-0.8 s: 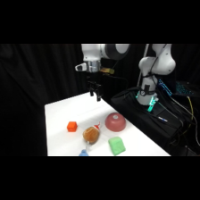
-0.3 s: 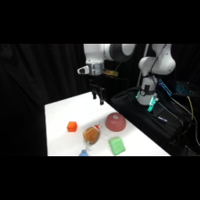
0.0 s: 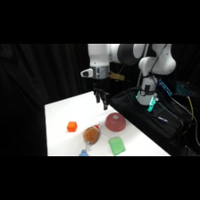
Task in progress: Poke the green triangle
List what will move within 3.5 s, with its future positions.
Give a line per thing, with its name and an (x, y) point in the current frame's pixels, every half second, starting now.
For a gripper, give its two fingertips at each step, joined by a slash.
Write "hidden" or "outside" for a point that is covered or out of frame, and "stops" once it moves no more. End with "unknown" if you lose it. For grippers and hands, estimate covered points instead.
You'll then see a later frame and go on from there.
black robot gripper: (98, 102)/(105, 110) (105, 111)/(114, 120) (109, 122)/(116, 129) (113, 133)/(117, 137) (117, 142)/(119, 143) (115, 135)/(120, 140) (113, 129)/(122, 138) (112, 124)/(124, 135)

